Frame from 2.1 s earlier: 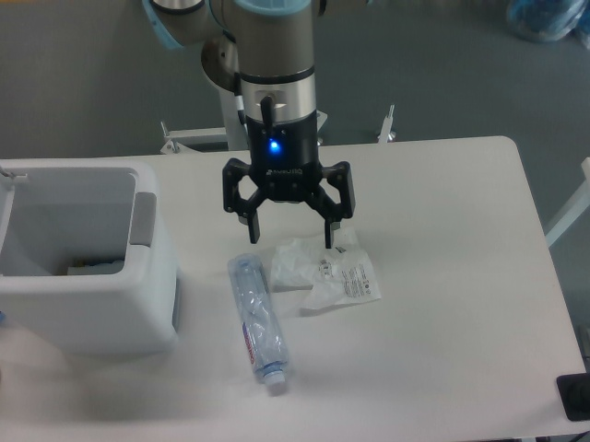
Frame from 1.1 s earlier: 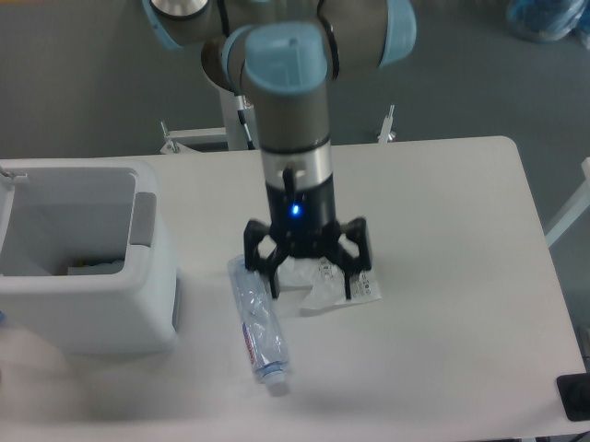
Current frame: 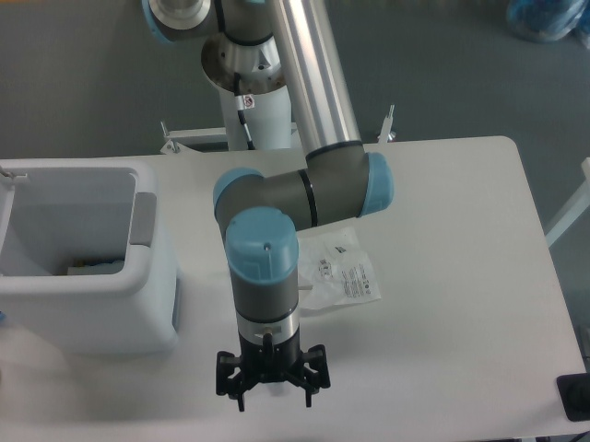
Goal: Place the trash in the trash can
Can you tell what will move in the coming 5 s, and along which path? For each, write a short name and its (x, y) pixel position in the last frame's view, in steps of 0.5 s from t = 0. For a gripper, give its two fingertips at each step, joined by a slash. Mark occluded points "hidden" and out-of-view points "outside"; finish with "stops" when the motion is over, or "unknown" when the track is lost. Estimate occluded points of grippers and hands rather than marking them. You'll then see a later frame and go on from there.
clear plastic bottle: (259, 321) (259, 321) (259, 321) (259, 321) (259, 321) (259, 321) (259, 321) (259, 324) (260, 328) (261, 348) (269, 350)
gripper: (326, 402)/(264, 408) (327, 393)/(271, 401) (330, 390)/(277, 400) (328, 385)/(277, 397) (327, 383)/(277, 395) (316, 385)/(277, 394) (311, 384)/(281, 391) (305, 385)/(286, 389) (305, 391)/(289, 395) (311, 427)/(293, 431) (342, 434)/(319, 439)

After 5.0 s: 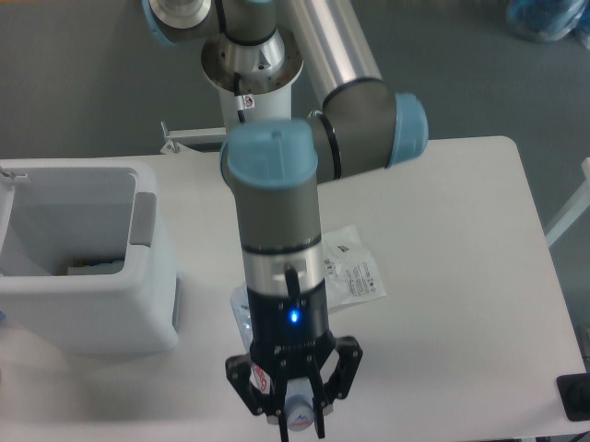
clear plastic bottle: (269, 350) (236, 321) (164, 272) (67, 244) (48, 228) (52, 246) (88, 259) (88, 267) stops
gripper: (342, 434)/(319, 439) (331, 407)/(307, 411) (206, 341)/(182, 339) (43, 322)/(21, 317) (34, 306)/(14, 301) (40, 317)/(3, 307) (106, 307)/(18, 287) (303, 305)/(224, 306) (363, 285)/(300, 291) (347, 258)/(295, 255) (332, 256)/(287, 249)

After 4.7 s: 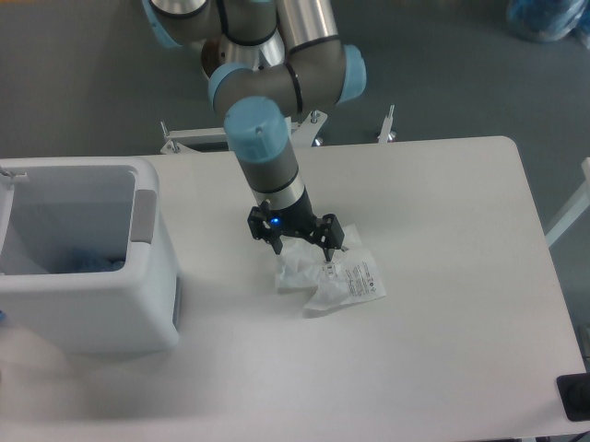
white plastic wrapper: (332, 268) (332, 268) (340, 275) (344, 292) (324, 325) (288, 332) (195, 265) (101, 197) (57, 172) (47, 171) (51, 178)
gripper: (341, 250)/(293, 246) (328, 260)/(283, 252) (322, 267)/(288, 260) (306, 268)/(306, 268) (319, 286)/(319, 286) (325, 282)/(325, 282) (233, 188)/(233, 188) (138, 108)/(138, 108) (97, 104)/(97, 104) (85, 100)/(85, 100) (85, 110)/(85, 110)

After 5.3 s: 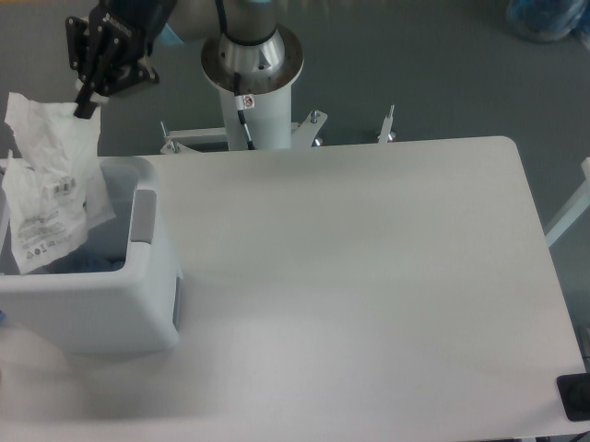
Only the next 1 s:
white plastic wrapper: (54, 182) (68, 204) (69, 238)
gripper: (89, 118)/(89, 118) (107, 154)/(101, 149) (137, 169)/(79, 128)

